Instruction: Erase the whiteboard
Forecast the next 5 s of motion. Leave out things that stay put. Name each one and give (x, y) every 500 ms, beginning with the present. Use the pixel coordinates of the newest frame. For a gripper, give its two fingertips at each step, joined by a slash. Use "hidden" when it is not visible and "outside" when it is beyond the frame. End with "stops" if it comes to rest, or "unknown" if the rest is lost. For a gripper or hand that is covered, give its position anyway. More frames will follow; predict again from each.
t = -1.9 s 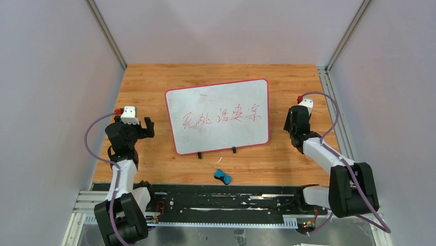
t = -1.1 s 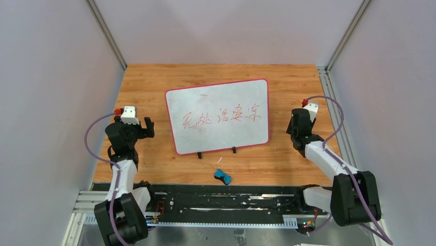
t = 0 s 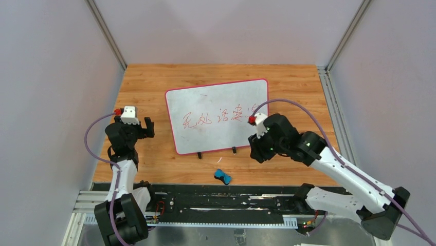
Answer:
blue eraser: (223, 177) (223, 177) (223, 177) (223, 177) (223, 177) (223, 177) (223, 177) (223, 177) (223, 177) (225, 172) (228, 162)
robot's right gripper: (251, 156)/(257, 151) (236, 174)/(243, 162) (222, 172)/(230, 161) (220, 175)/(228, 164) (220, 178)/(228, 169) (219, 181)/(226, 172) (220, 180)/(225, 173) (220, 179)/(225, 173) (220, 179)/(224, 174) (222, 177)/(223, 176) (228, 161)/(228, 160)

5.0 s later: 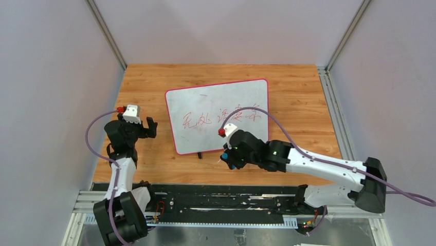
blue eraser: (228, 161) (240, 149) (242, 148) (246, 144) (244, 141) (243, 140) (243, 140) (244, 137) (254, 124) (262, 110) (259, 114)
robot's left gripper: (138, 120)/(156, 123) (138, 104)/(155, 110) (144, 95)/(152, 104) (161, 99)/(165, 107) (168, 96)/(170, 104) (177, 99)/(177, 104) (177, 103)/(177, 105) stops
robot's right gripper: (229, 159)/(229, 159) (241, 150)/(241, 149) (242, 149)/(242, 149) (247, 143)/(247, 143) (245, 142)/(245, 142) (244, 141)/(244, 141) (243, 141)/(244, 141) (244, 139)/(244, 139) (256, 122)/(256, 122) (265, 108)/(265, 108) (259, 113)/(259, 113)

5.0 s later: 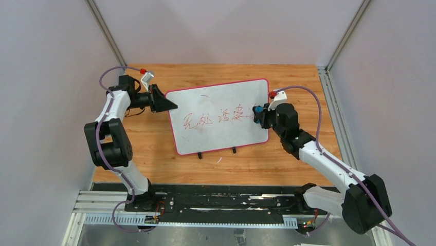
blue eraser: (258, 114) (244, 113) (253, 107) (259, 104) (253, 108) (251, 110) (249, 113) (261, 110) (256, 113) (251, 115) (262, 114)
robot's right gripper: (259, 113)/(259, 113) (243, 113)/(243, 113) (257, 104)/(258, 103) (255, 104)/(255, 104) (259, 105)/(259, 105) (262, 105)/(263, 105) (248, 113)/(248, 113) (264, 109)/(264, 109) (253, 114)/(253, 114) (252, 114)/(252, 114) (263, 113)/(264, 113)

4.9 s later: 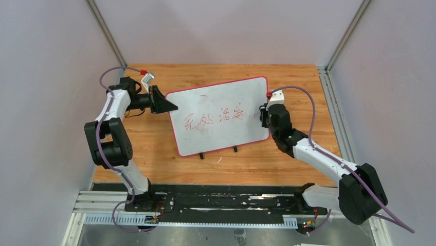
blue eraser: (264, 113) (247, 120) (264, 116) (254, 121) (257, 121) (263, 116) (234, 108) (228, 109) (238, 107) (221, 112) (229, 109)
robot's right gripper: (264, 112)/(265, 112) (247, 120)/(247, 120) (265, 115)/(265, 115) (255, 121)/(255, 120) (257, 121)/(257, 121) (264, 117)/(264, 117) (234, 108)/(234, 108) (228, 107)/(228, 107) (256, 101)/(256, 100) (217, 112)/(218, 112) (223, 109)/(223, 109)

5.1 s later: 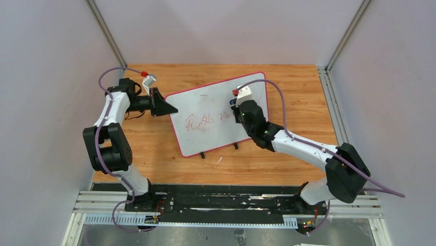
blue eraser: (236, 107) (245, 109) (229, 117) (244, 110) (247, 108) (226, 112) (248, 115) (237, 121) (226, 121) (249, 114) (228, 121)
robot's right gripper: (236, 106)/(236, 106) (245, 108)/(245, 108) (217, 119)/(217, 119) (244, 108)/(244, 108) (246, 108)/(246, 108) (226, 111)/(226, 111) (254, 114)/(254, 114) (237, 120)/(237, 120) (224, 119)/(224, 119) (252, 113)/(253, 113) (225, 119)/(226, 119)

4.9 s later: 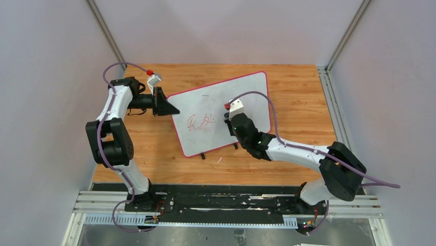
blue eraser: (230, 120) (208, 123) (219, 112) (209, 120) (208, 124) (211, 125) (206, 129) (226, 123) (217, 125) (185, 134) (205, 115)
robot's right gripper: (230, 119)/(230, 119) (196, 123)/(196, 123) (222, 109)/(222, 109) (215, 114)/(215, 114) (199, 126)/(199, 126) (232, 113)/(232, 113) (207, 126)/(207, 126) (224, 123)/(224, 123) (228, 118)/(228, 118) (183, 131)/(183, 131) (204, 115)/(204, 114)

